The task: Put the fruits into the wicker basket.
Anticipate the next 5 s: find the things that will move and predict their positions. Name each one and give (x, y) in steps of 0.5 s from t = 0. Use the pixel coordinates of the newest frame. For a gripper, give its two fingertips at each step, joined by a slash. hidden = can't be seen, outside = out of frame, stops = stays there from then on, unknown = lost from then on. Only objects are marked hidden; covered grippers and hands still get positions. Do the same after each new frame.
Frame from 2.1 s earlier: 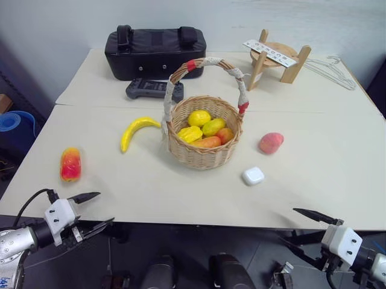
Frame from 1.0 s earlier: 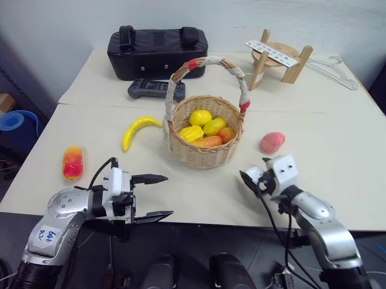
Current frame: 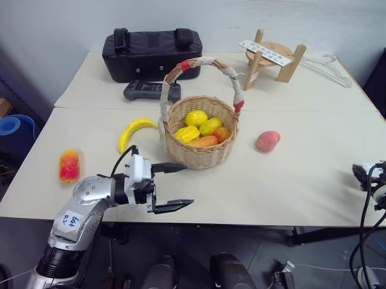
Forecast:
white earbud case: (370, 172) (364, 176) (361, 176) (364, 181) (362, 179) stops
red-yellow mango: (69, 166) (69, 166) (66, 166) (69, 163) (67, 165) (93, 156) (144, 141) (196, 126) (196, 130) (198, 132) (200, 133)
left gripper: (188, 167)/(194, 200) (153, 144)/(166, 173) (25, 167)/(59, 173) (21, 185)/(42, 186) (58, 164)/(76, 165) (83, 157)/(101, 163) (128, 137)/(144, 150) (173, 116)/(186, 137) (143, 127)/(158, 143) (132, 133)/(148, 144) (123, 136)/(137, 142)
right gripper: (373, 160)/(353, 165) (374, 143)/(343, 151) (244, 166)/(231, 200) (231, 169)/(220, 204) (232, 161)/(219, 194) (241, 159)/(223, 188) (256, 153)/(234, 178) (271, 148)/(244, 168) (263, 150)/(238, 173) (256, 149)/(233, 175) (253, 149)/(230, 176)

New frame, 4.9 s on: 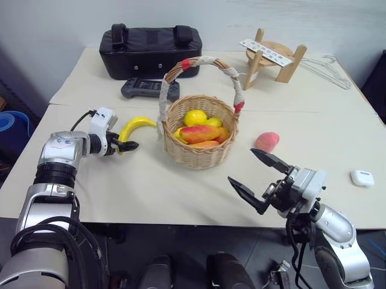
white earbud case: (362, 178) (360, 176) (372, 184) (367, 179) hidden (360, 175) hidden (366, 177) hidden (367, 177) hidden
red-yellow mango: (200, 133) (203, 132) (215, 135) (211, 136) (213, 137) (204, 136) (206, 136) (207, 135) (202, 136) (207, 135) (207, 136)
yellow banana: (133, 128) (136, 122) (191, 144) (214, 106) (209, 119) (200, 119) (202, 118) (203, 117) (197, 118) (203, 118) (204, 121)
pink peach: (267, 142) (265, 141) (276, 144) (271, 143) (274, 144) (266, 140) (269, 139) (265, 134) (259, 130) (221, 133) (214, 137)
wicker basket: (201, 123) (205, 122) (215, 123) (210, 123) (214, 124) (204, 123) (206, 123) (207, 123) (201, 123) (207, 123) (207, 123)
left gripper: (124, 138)/(139, 144) (121, 128)/(126, 132) (160, 143)/(166, 152) (188, 117)/(196, 122) (183, 127)/(189, 154) (144, 146)/(144, 178) (159, 145)/(159, 177) (163, 144)/(164, 177) (151, 138)/(157, 167) (153, 140)/(160, 168) (148, 136)/(156, 163)
right gripper: (250, 149)/(228, 176) (262, 152)/(237, 174) (266, 150)/(242, 173) (269, 141)/(243, 164) (302, 154)/(276, 176) (340, 156)/(308, 169) (288, 133)/(268, 145) (273, 129)/(254, 138) (264, 125)/(243, 140) (224, 120)/(204, 140) (242, 115)/(232, 135)

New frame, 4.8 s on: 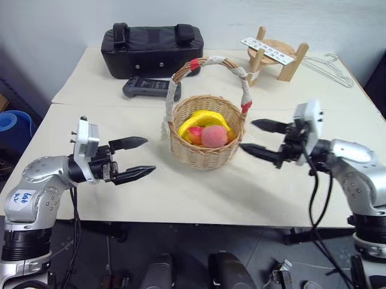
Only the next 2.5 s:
red-yellow mango: (207, 135) (206, 136) (232, 135) (300, 125) (316, 122) (317, 122)
yellow banana: (204, 121) (204, 121) (234, 124) (313, 123) (332, 124) (334, 126)
pink peach: (214, 137) (214, 138) (237, 140) (298, 127) (312, 124) (313, 124)
wicker basket: (207, 123) (207, 124) (239, 126) (310, 121) (327, 121) (329, 122)
left gripper: (148, 140)/(156, 167) (147, 130)/(156, 157) (155, 130)/(164, 157) (170, 128)/(175, 154) (154, 146)/(161, 172) (129, 170)/(139, 195)
right gripper: (251, 122)/(239, 145) (229, 105)/(222, 120) (258, 107)/(255, 112) (330, 112)/(328, 115) (317, 146)/(312, 161) (281, 187)/(272, 217)

